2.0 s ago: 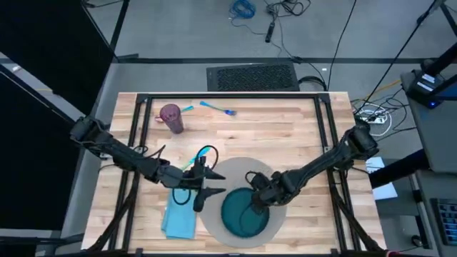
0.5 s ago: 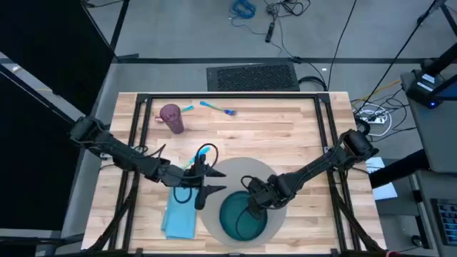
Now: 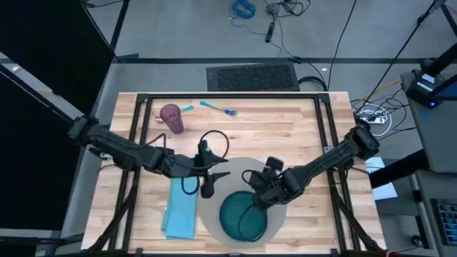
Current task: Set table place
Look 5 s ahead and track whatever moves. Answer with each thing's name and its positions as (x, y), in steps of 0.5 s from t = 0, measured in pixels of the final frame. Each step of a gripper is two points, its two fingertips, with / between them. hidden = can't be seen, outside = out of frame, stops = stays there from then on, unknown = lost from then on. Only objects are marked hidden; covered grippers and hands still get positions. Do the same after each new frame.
left gripper: (230, 173)/(228, 161) (196, 171)/(200, 161) (179, 163)/(184, 154) (178, 150)/(181, 141) (170, 138)/(173, 127) (166, 133)/(169, 122) (178, 127)/(182, 117) (187, 135)/(192, 125) (196, 142)/(202, 133) (210, 126)/(214, 117) (216, 116)/(220, 107)
right gripper: (257, 208)/(265, 204) (277, 187)/(274, 177) (288, 179)/(283, 170) (287, 178)/(282, 169) (287, 178)/(282, 168) (287, 178)/(282, 168) (287, 178)/(282, 168) (286, 180)/(281, 171) (286, 183)/(281, 174) stops

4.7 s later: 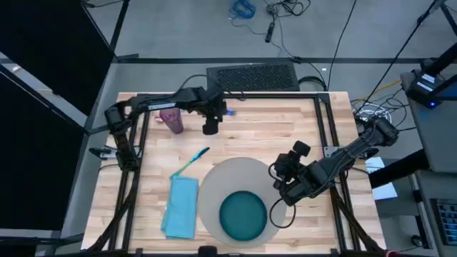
iridescent fork: (218, 109) (218, 109) (218, 109) (218, 108) (218, 107) (218, 106) (217, 109) (218, 111) (226, 113) (231, 132) (217, 164)
left gripper: (216, 117)/(220, 108) (216, 115)/(221, 106) (217, 113)/(221, 104) (218, 112)/(221, 104) (218, 109)/(221, 105) (217, 108)/(218, 104) (217, 111)/(218, 107) (218, 112)/(219, 108) (224, 114)/(224, 111) (226, 135)/(225, 131) (210, 168)/(209, 164)

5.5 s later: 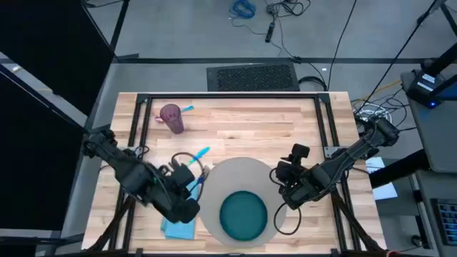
iridescent fork: (191, 188) (180, 198) (178, 204) (181, 205) stops
left gripper: (189, 194)/(186, 192) (180, 203)/(177, 202) (180, 207)/(176, 206) (182, 207)/(179, 206) (184, 207)/(178, 205) (187, 205)/(178, 202) (189, 196)/(180, 193) (189, 186)/(181, 181) (189, 176)/(182, 169) (191, 170)/(185, 165) (193, 167)/(189, 162)
right gripper: (288, 188)/(283, 179) (288, 192)/(283, 183) (288, 194)/(283, 185) (288, 194)/(283, 185) (288, 194)/(283, 185) (288, 194)/(283, 185) (286, 192)/(281, 183) (275, 180)/(272, 170) (264, 167)/(262, 157) (262, 162)/(261, 152) (263, 158)/(262, 148)

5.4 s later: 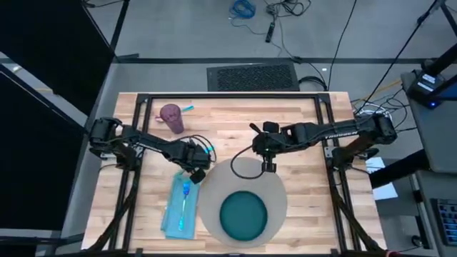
grey plate: (242, 202) (242, 202) (242, 202) (242, 202) (242, 202) (242, 202) (242, 202) (243, 203) (248, 207) (255, 209) (257, 210)
teal bowl: (243, 216) (243, 216) (243, 216) (243, 216) (243, 216) (244, 216) (244, 216) (244, 216) (247, 220) (250, 222) (252, 222)
iridescent knife: (194, 161) (210, 155) (227, 149) (243, 144) (246, 143) (246, 143) hidden hidden hidden (278, 145) (293, 143)
left gripper: (195, 163)/(192, 160) (208, 159)/(206, 156) (224, 153)/(222, 150) (241, 147)/(237, 143) (229, 142)/(224, 135) (198, 139)/(194, 130) (187, 144)/(186, 135) (176, 149)/(178, 139) (171, 152)/(174, 142) (169, 154)/(173, 144) (169, 156)/(173, 146)
right gripper: (264, 156)/(262, 146) (283, 150)/(281, 140) (297, 148)/(295, 138) (289, 154)/(287, 144) (278, 150)/(275, 140) (263, 147)/(260, 138) (255, 150)/(252, 141) (247, 152)/(243, 144) (252, 154)/(249, 147) (267, 153)/(264, 147) (275, 154)/(271, 148)

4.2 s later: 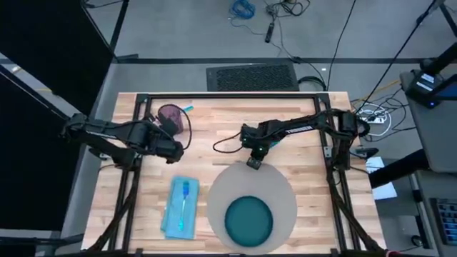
grey plate: (252, 208) (256, 210) (257, 210) (257, 210) (254, 209) (251, 208) (251, 208) (250, 209) (242, 202) (242, 198) (242, 198)
teal bowl: (248, 221) (251, 222) (252, 222) (252, 222) (250, 222) (248, 221) (248, 221) (247, 221) (242, 214) stops
iridescent knife: (263, 146) (288, 144) (293, 143) stops
right gripper: (258, 153)/(255, 148) (273, 153)/(270, 147) (273, 156)/(270, 150) (266, 176)/(263, 170) (260, 186)/(256, 182) (253, 186)/(248, 183) (260, 193)/(255, 191) (257, 198)/(253, 196) (248, 191)/(243, 189) (244, 186)/(240, 185) (257, 166)/(251, 161)

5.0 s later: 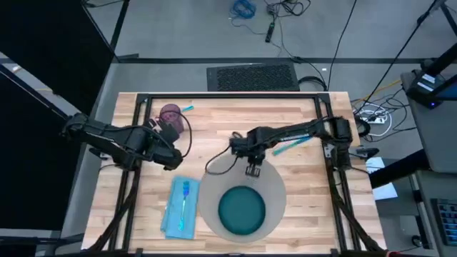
left gripper: (169, 158)/(173, 148) (169, 159)/(173, 149) (170, 160)/(174, 150) (170, 160)/(174, 150) (169, 162)/(174, 152) (169, 165)/(174, 155) stops
right gripper: (257, 166)/(251, 161) (282, 146)/(275, 141) (284, 150)/(278, 143) (284, 148)/(280, 144) (282, 148)/(279, 145) (282, 148)/(279, 145) (285, 153)/(283, 151) (288, 153)/(287, 151) (290, 150)/(291, 148) (291, 150)/(294, 147) (291, 152)/(296, 148)

